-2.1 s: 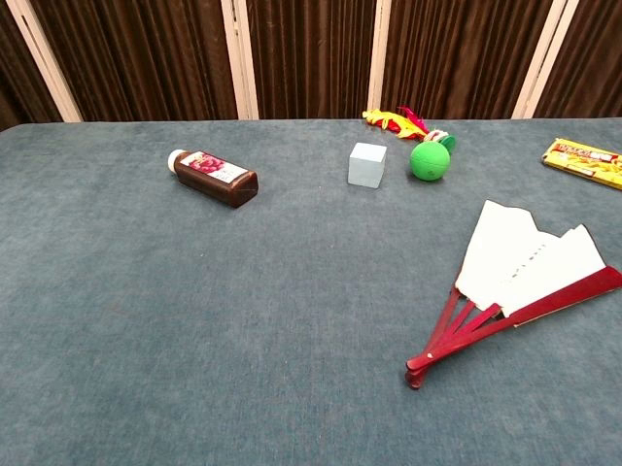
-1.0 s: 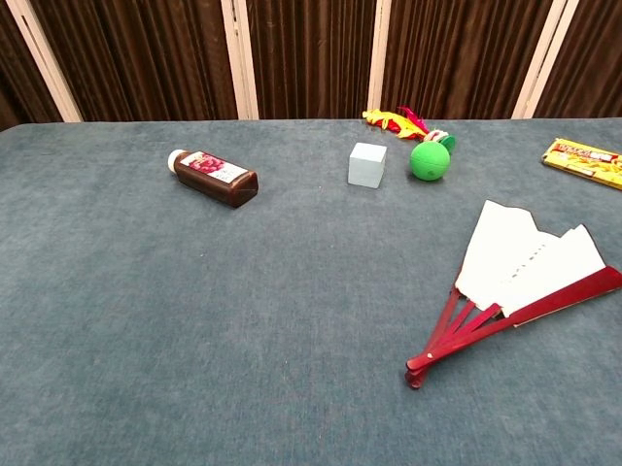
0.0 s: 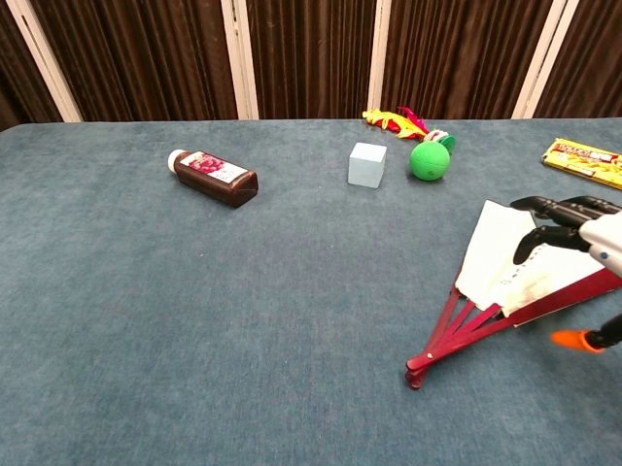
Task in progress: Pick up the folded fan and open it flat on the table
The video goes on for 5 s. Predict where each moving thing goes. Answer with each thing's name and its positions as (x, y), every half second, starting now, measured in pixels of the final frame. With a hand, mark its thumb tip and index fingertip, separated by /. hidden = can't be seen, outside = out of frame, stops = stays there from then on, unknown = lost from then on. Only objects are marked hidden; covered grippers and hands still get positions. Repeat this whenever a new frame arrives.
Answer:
white paper folding fan with red ribs: (513, 279) (513, 279) (513, 279) (510, 271) (511, 268) (510, 255) (501, 220) (491, 173) (447, 83) (292, 70) (192, 82)
left robot hand: outside outside outside outside outside outside outside outside outside (27, 251)/(46, 118) (93, 258)/(103, 125)
right robot hand: (553, 337)/(516, 262) (536, 322)/(515, 275) (533, 322)/(518, 286) (527, 306)/(524, 288) (529, 300)/(527, 284) (535, 269)/(534, 253) (527, 214)/(527, 197) (514, 139)/(515, 116) (451, 37)/(449, 6) (311, 6)/(311, 0) (182, 0)/(191, 0)

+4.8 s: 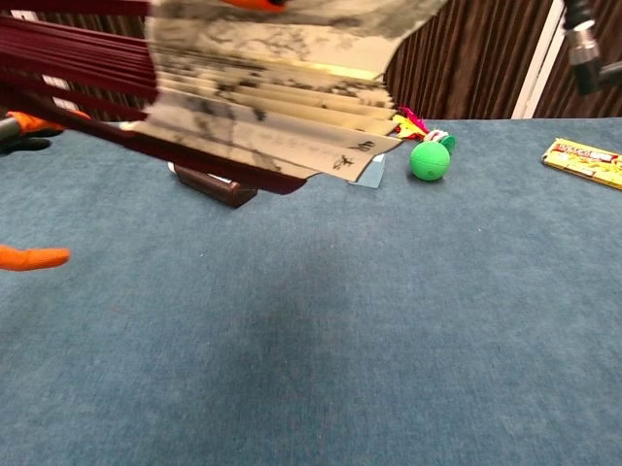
white paper folding fan with red ribs: (209, 78) (167, 89) (184, 95) (181, 93) (173, 83) (190, 66) (215, 50) (245, 64) (253, 93) (239, 136) (227, 172)
left robot hand: (68, 255)/(87, 117) (130, 263)/(126, 136) (190, 253)/(187, 139) (217, 233)/(208, 138) (192, 196)/(179, 140) (147, 165)/(130, 131) (87, 130)/(65, 109) (57, 116)/(32, 103) (58, 125)/(35, 113) (64, 138)/(46, 126) (67, 154)/(55, 141)
right robot hand: (220, 0)/(224, 0) (126, 0)/(141, 0) (142, 15)/(156, 0) (152, 15)/(166, 0) (187, 8)/(197, 0) (256, 2)/(261, 0) (339, 6)/(341, 0) (396, 34)/(400, 18) (417, 77)/(422, 60) (448, 135)/(421, 80) (496, 177)/(433, 86)

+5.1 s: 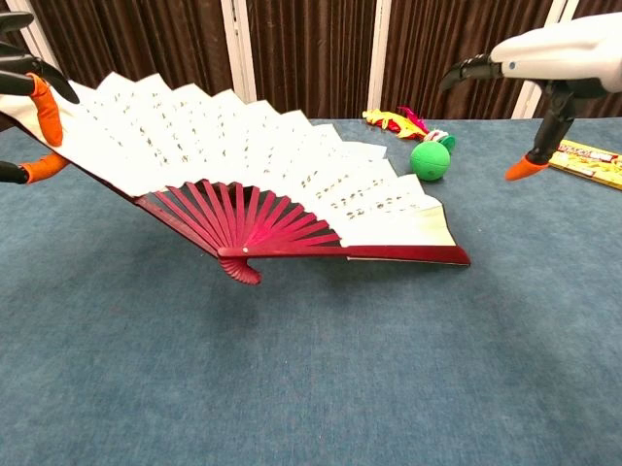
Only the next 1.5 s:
white paper folding fan with red ribs: (225, 175) (225, 212) (247, 225) (247, 225)
left robot hand: (68, 157)/(56, 145) (42, 203)/(52, 80) (0, 238)/(13, 133) outside
right robot hand: (506, 178)/(440, 89) (528, 172)/(465, 81) (523, 171)/(463, 76) outside

